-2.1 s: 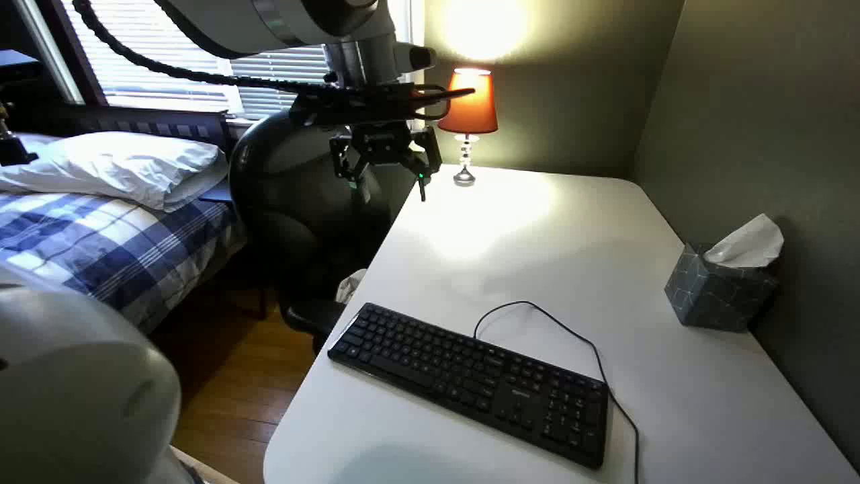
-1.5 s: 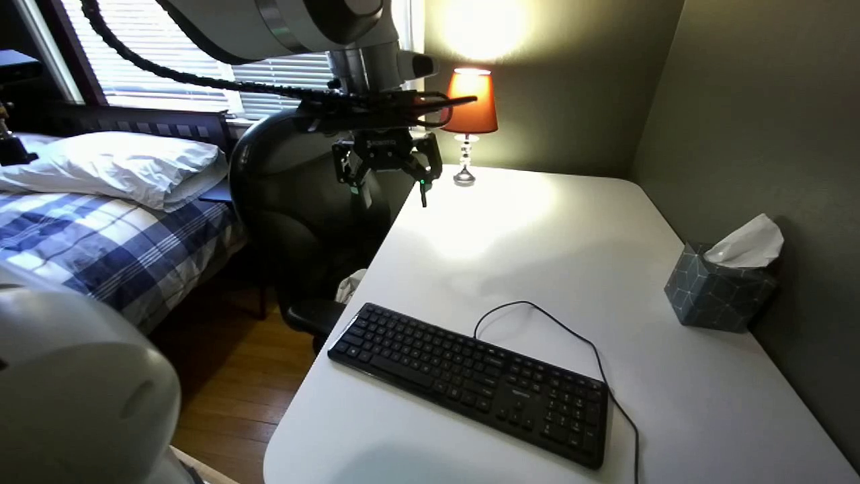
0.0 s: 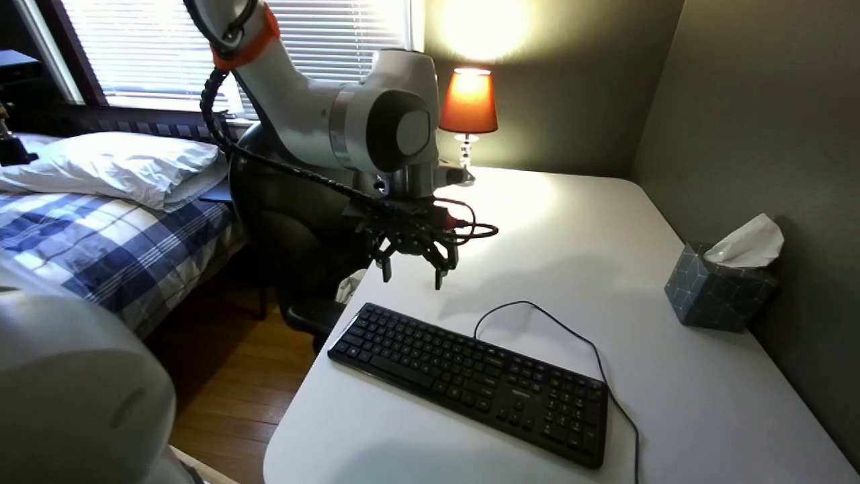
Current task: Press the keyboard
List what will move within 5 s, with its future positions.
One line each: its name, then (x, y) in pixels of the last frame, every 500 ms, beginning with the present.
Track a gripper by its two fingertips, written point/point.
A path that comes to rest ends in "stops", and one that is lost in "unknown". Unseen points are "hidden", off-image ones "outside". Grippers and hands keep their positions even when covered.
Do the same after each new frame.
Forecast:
gripper: (438, 286)/(390, 280) (427, 303)/(402, 298) (423, 310)/(422, 310) (429, 317)/(429, 316) (431, 323)/(430, 323) (430, 328)/(429, 328) (429, 330)/(429, 330) stops

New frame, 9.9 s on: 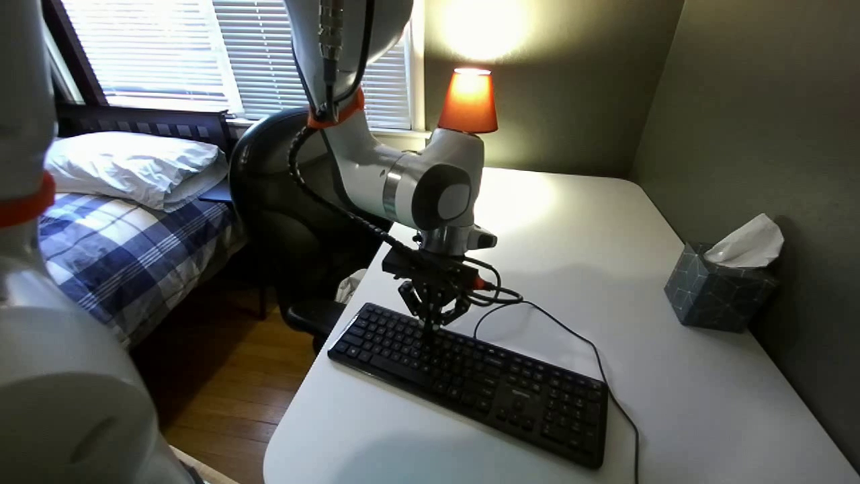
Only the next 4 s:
gripper: (429, 338)/(428, 338) (429, 339)/(429, 339) (429, 339)/(429, 339) (430, 338)/(429, 337) (433, 330)/(430, 330) (448, 325)/(418, 316) (455, 314)/(410, 300) (455, 308)/(408, 294) (456, 301)/(408, 289)

